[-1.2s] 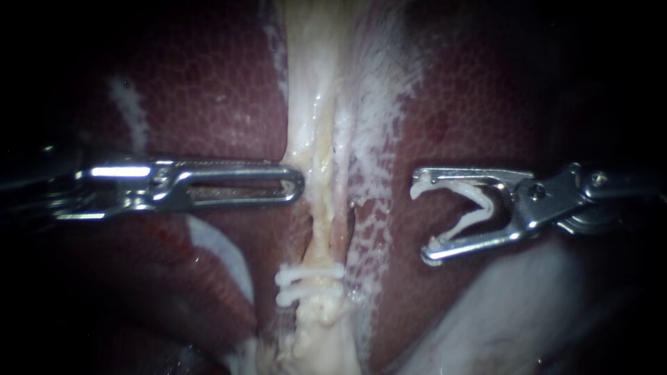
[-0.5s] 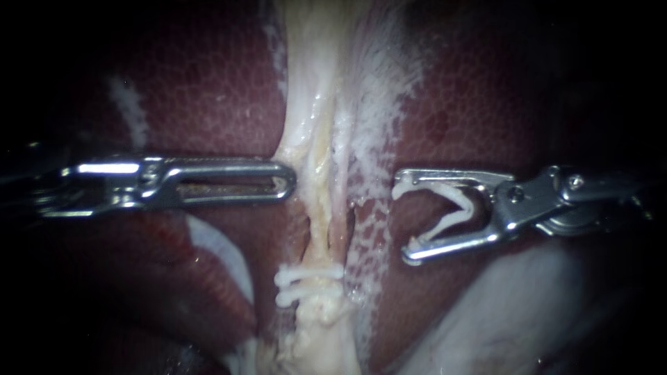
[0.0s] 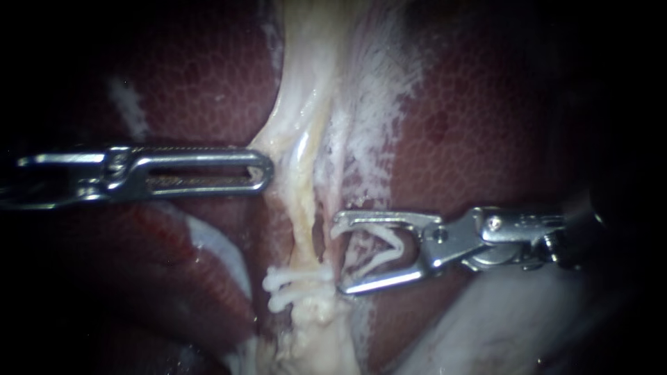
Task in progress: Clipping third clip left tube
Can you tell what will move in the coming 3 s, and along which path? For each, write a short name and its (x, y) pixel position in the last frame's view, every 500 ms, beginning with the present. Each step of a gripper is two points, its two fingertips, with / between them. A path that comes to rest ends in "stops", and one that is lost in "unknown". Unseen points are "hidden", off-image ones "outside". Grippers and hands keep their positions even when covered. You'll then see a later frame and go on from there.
white surgical clip: (370, 248) (340, 254) (309, 260) (298, 248) (293, 228) (293, 220) (294, 221)
right gripper: (337, 218)/(341, 289) (305, 224)/(309, 297) (273, 231)/(276, 305) (260, 220)/(267, 295) (253, 202)/(260, 274) (252, 203)/(255, 254) (253, 216)/(252, 239)

